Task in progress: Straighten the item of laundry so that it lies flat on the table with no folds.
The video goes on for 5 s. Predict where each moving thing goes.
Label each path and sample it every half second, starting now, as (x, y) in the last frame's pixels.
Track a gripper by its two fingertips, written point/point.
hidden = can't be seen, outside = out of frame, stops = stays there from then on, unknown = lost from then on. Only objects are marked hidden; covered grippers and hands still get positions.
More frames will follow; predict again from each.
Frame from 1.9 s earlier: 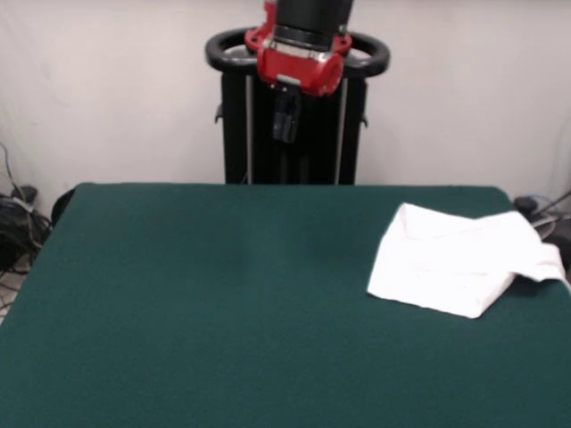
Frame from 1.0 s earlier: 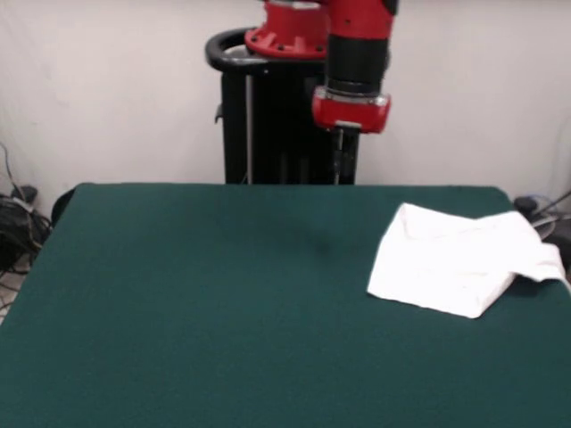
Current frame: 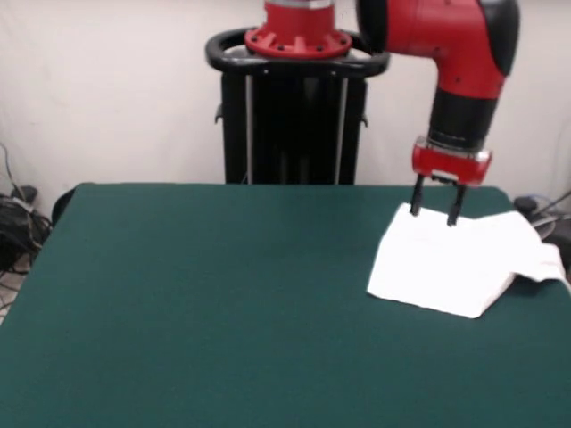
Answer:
white printed cloth: (458, 258) (458, 259) (459, 260) (457, 260) (454, 251) (447, 234) (440, 229) (445, 225) (456, 193) (450, 224) (446, 234)
gripper: (446, 218)/(420, 211) (462, 268)/(436, 259) (461, 280)/(434, 270) (442, 275)/(441, 275) (428, 246)/(428, 246) (395, 164)/(395, 164) (348, 164)/(348, 164) (414, 134)/(414, 134) (492, 67)/(492, 67) (555, 22)/(555, 22) outside

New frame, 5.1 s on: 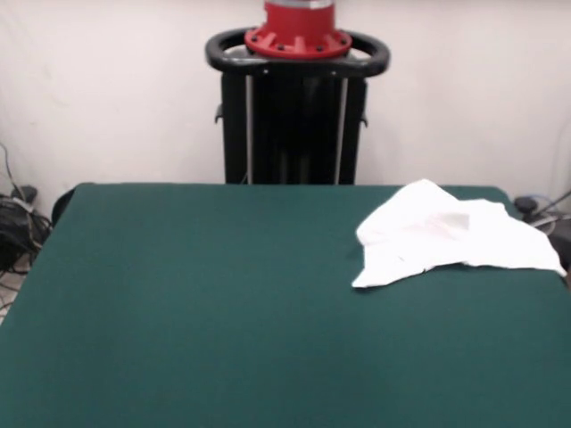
white printed cloth: (445, 234) (445, 234) (445, 234) (445, 234) (445, 234) (447, 235) (445, 237) (439, 239) (418, 237) (396, 231) (377, 211)
gripper: outside (461, 58)/(461, 58) (436, 154)/(436, 154) (433, 209)/(400, 203) (476, 210)/(445, 207) (498, 210)/(470, 210) (489, 230)/(464, 227) (483, 233)/(460, 228) (443, 223)/(443, 223) (419, 202)/(419, 202) (411, 155)/(411, 155)

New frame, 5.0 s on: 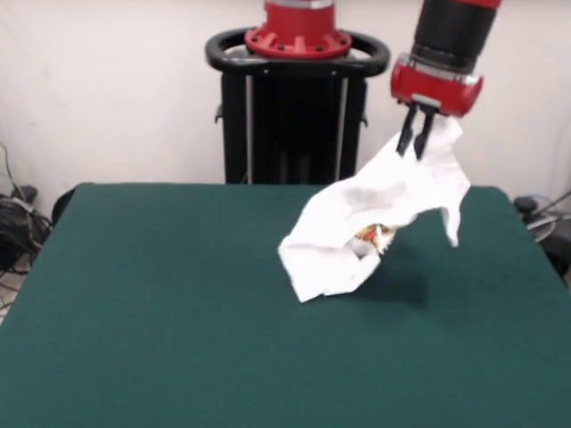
white printed cloth: (377, 211) (441, 198) (535, 173) (537, 153) (483, 154) (461, 185) (460, 210) (422, 205) (407, 192) (401, 195) (409, 235)
gripper: (410, 167)/(410, 167) (439, 136)/(439, 136) (549, 91)/(549, 91) outside (521, 52)/(521, 52) (485, 94)/(485, 94) (496, 135)/(496, 135) (450, 132)/(450, 132) (430, 111)/(430, 111) (410, 109)/(410, 109) (414, 134)/(414, 134)

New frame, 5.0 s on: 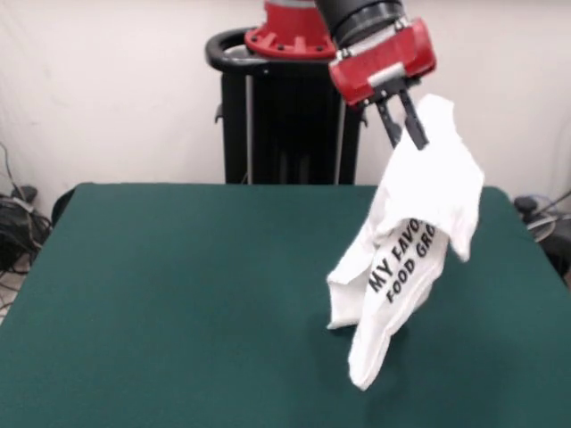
white printed cloth: (409, 235) (393, 271) (338, 273) (340, 245) (417, 191) (414, 243) (380, 251) (369, 247) (360, 218) (365, 201) (351, 190)
gripper: (418, 147)/(418, 147) (404, 180)/(404, 180) (346, 177)/(346, 177) (344, 145)/(344, 145) (538, 67)/(538, 67) (463, 151)/(463, 151) (405, 163)/(405, 163) (378, 159)/(378, 159) (365, 142)/(365, 142) (372, 122)/(372, 122) (366, 110)/(366, 110)

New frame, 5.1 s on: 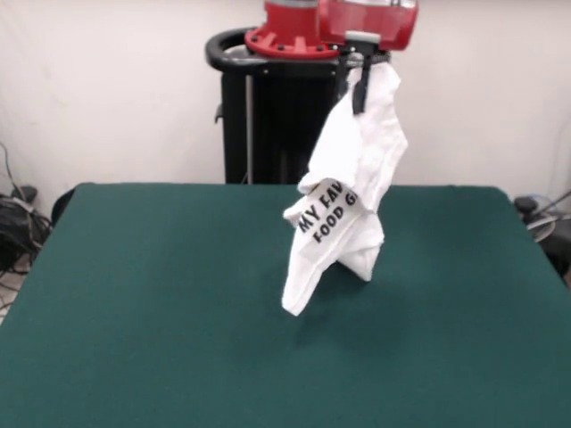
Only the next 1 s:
white printed cloth: (345, 189) (343, 281) (343, 281)
gripper: (354, 108)/(346, 107) (333, 102)/(299, 97) (278, 90)/(243, 82)

